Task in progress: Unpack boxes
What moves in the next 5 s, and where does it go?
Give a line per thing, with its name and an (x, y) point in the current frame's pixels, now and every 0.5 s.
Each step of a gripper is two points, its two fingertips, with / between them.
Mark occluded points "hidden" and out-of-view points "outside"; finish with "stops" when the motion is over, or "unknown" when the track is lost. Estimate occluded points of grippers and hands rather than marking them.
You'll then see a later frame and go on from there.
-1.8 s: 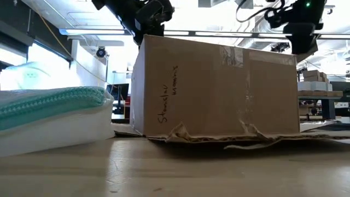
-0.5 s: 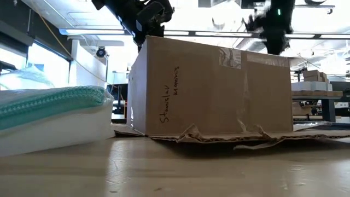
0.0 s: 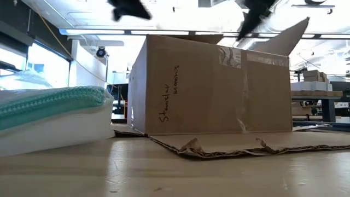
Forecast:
brown cardboard box: (212, 91) (213, 92) (238, 94) (237, 95) (235, 95) (236, 95) (239, 92) (241, 91) (242, 90) (235, 85) (231, 81)
robot's left gripper: (153, 16)/(153, 16) (133, 68)/(133, 68) (157, 57)/(157, 57) outside (133, 57)/(133, 57) (132, 76)/(132, 76) (127, 80)/(127, 80) (126, 81)/(126, 81) (127, 80)/(127, 80) (128, 80)/(128, 80) (138, 42)/(138, 42)
robot's right gripper: (237, 46)/(239, 45) (201, 73)/(204, 72) (166, 27)/(170, 31) (145, 53)/(150, 56) (175, 21)/(176, 23) (229, 61)/(225, 57) (227, 57)/(226, 52) (242, 60)/(241, 65) (253, 48)/(251, 60) outside outside

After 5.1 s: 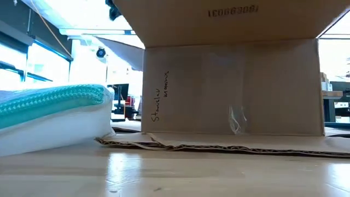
brown cardboard box: (231, 80) (233, 79) (233, 78) (233, 80) (226, 82) (224, 82) (224, 82) (224, 80) (187, 47) (170, 42) (180, 50)
robot's left gripper: (149, 20)/(149, 20) (161, 48)/(161, 48) (157, 56)/(157, 56) (152, 59)/(152, 59) (144, 24)/(144, 24) outside outside outside outside outside outside
robot's right gripper: outside/(274, 1) (221, 23)/(218, 25) (221, 56)/(221, 48) (217, 51)/(221, 48) (227, 59)/(231, 58) (237, 4)/(236, 6) outside outside outside outside outside

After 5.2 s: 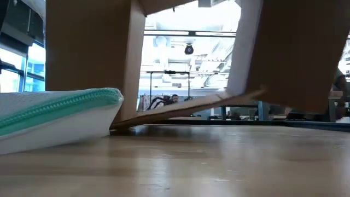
brown cardboard box: (189, 54) (185, 40) (190, 47) (195, 68) (191, 89) (211, 117) (219, 124) (219, 124) (219, 124) (222, 124) (226, 124)
robot's left gripper: outside outside outside (232, 22)/(232, 22) (216, 62)/(216, 62) (217, 46)/(221, 45) outside (67, 33)/(68, 29) outside outside (37, 49)/(40, 47)
robot's right gripper: outside (266, 23)/(269, 26) (235, 17)/(237, 22) (272, 75)/(276, 77) outside outside/(314, 9) (261, 23)/(255, 31) (252, 67)/(244, 71) (246, 60)/(237, 65) (246, 53)/(238, 60) (245, 33)/(241, 39)

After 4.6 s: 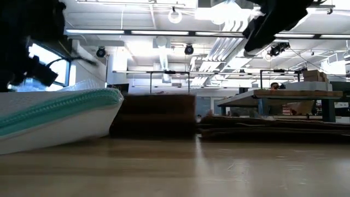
brown cardboard box: (222, 124) (227, 124) (230, 124) stops
robot's left gripper: outside (63, 35)/(67, 32) (149, 28)/(154, 24) (156, 21)/(161, 15) (165, 26)/(170, 20) (166, 25)/(171, 19) (158, 20)/(163, 15) (147, 75)/(152, 72) (175, 109)/(181, 107) (163, 83)/(172, 78) (123, 62)/(126, 50)
robot's right gripper: (253, 50)/(244, 58) (238, 37)/(235, 42) (191, 74)/(188, 78) (163, 42)/(172, 48) (158, 36)/(168, 41) (172, 60)/(180, 60) (181, 60)/(187, 60) (233, 34)/(235, 38) (240, 40)/(243, 43) (258, 43)/(260, 43) (273, 59)/(271, 63)

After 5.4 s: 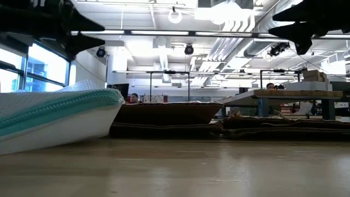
robot's left gripper: (106, 39)/(105, 28) (92, 44)/(90, 37) (95, 47)/(94, 45) (95, 53)/(95, 52) (91, 47)/(90, 45) (92, 53)/(91, 51) (90, 58)/(89, 56) (90, 48)/(89, 46) stops
robot's right gripper: (270, 26)/(267, 37) (284, 34)/(277, 45) (278, 48)/(271, 56) (277, 51)/(271, 60) (283, 46)/(275, 56) stops

